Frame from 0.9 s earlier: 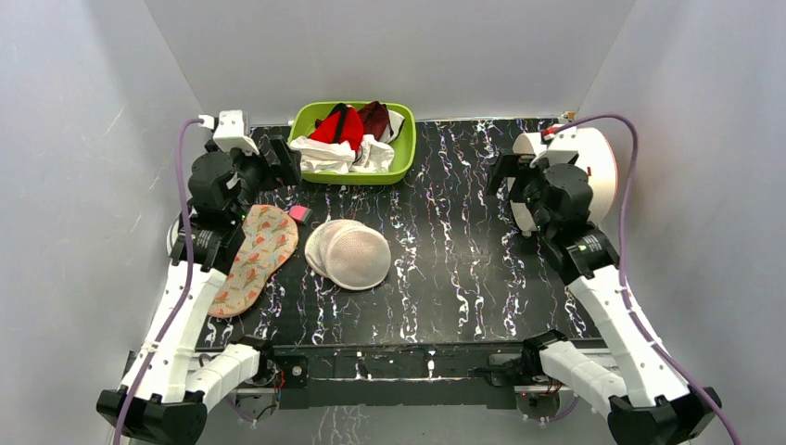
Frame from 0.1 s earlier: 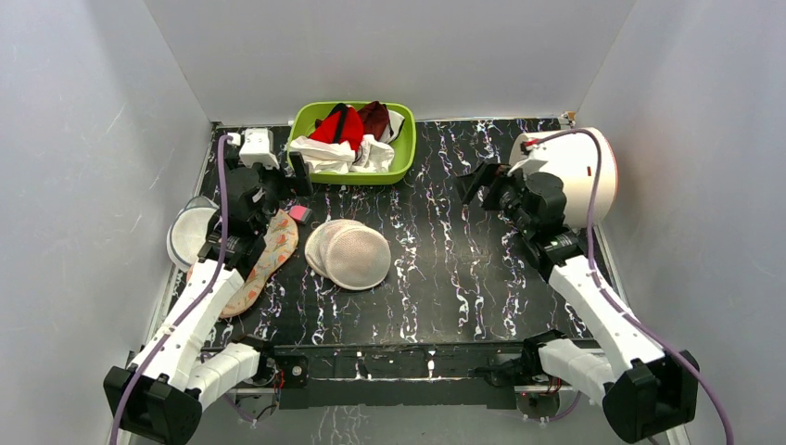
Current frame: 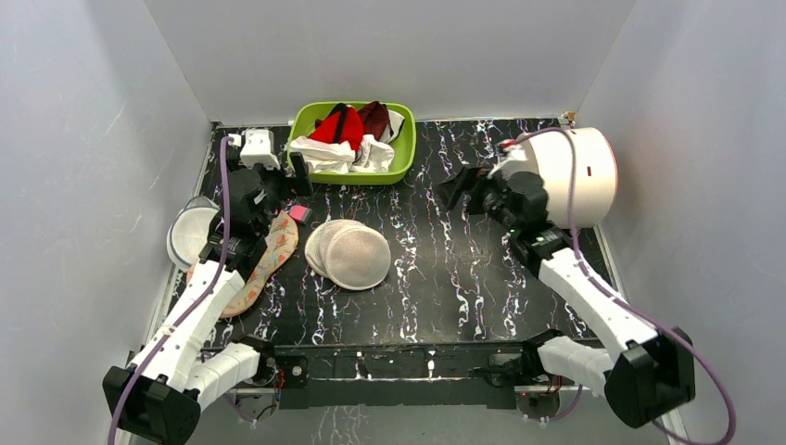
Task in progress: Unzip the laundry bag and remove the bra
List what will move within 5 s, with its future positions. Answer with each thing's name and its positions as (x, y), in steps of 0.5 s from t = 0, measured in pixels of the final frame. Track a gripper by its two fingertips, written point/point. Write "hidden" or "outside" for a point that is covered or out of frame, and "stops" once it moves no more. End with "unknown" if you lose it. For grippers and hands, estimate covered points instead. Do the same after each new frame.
peach patterned laundry bag: (247, 259) (247, 259) (247, 259) (247, 259) (247, 259) (247, 259) (247, 259) (247, 259) (249, 260) (263, 262) (263, 262)
round beige mesh bag: (348, 254) (348, 254) (355, 249) (388, 232) (434, 214) stops
robot's left gripper: (265, 163)/(304, 163) (243, 170)/(285, 163) (224, 175)/(266, 163) (230, 175)/(271, 164) (248, 218)/(284, 202) (260, 260)/(288, 240) (281, 265)/(306, 244) (257, 253)/(282, 230) (285, 261)/(305, 238) (317, 266)/(337, 248) (288, 227)/(317, 212)
robot's right gripper: (433, 186)/(461, 186) (324, 257)/(346, 245) (282, 278)/(306, 265) (351, 239)/(378, 235) (359, 223)/(386, 214) (364, 235)/(390, 226) (367, 238)/(392, 229) (369, 239)/(395, 229) (373, 240)/(399, 231) stops

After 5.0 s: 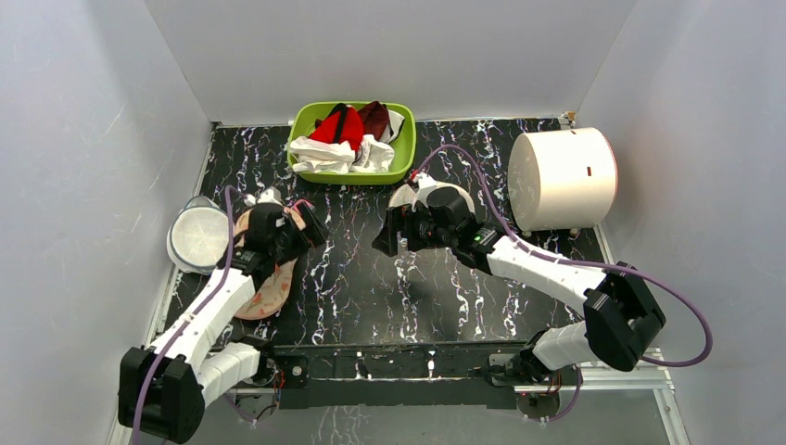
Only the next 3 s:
peach patterned laundry bag: (263, 262) (268, 263) (279, 268) (307, 263) (310, 262) (304, 256) (302, 251)
robot's left gripper: (301, 248)/(329, 233) (288, 228)/(318, 216) (312, 247)/(338, 238) (343, 262)/(368, 260) (318, 287)/(345, 274) (290, 283)/(321, 267) (310, 261)/(339, 255)
robot's right gripper: (374, 243)/(399, 234) (377, 240)/(403, 231) (378, 243)/(404, 234) (389, 253)/(418, 245) (368, 263)/(394, 255) (358, 271)/(383, 263) (372, 265)/(400, 257)

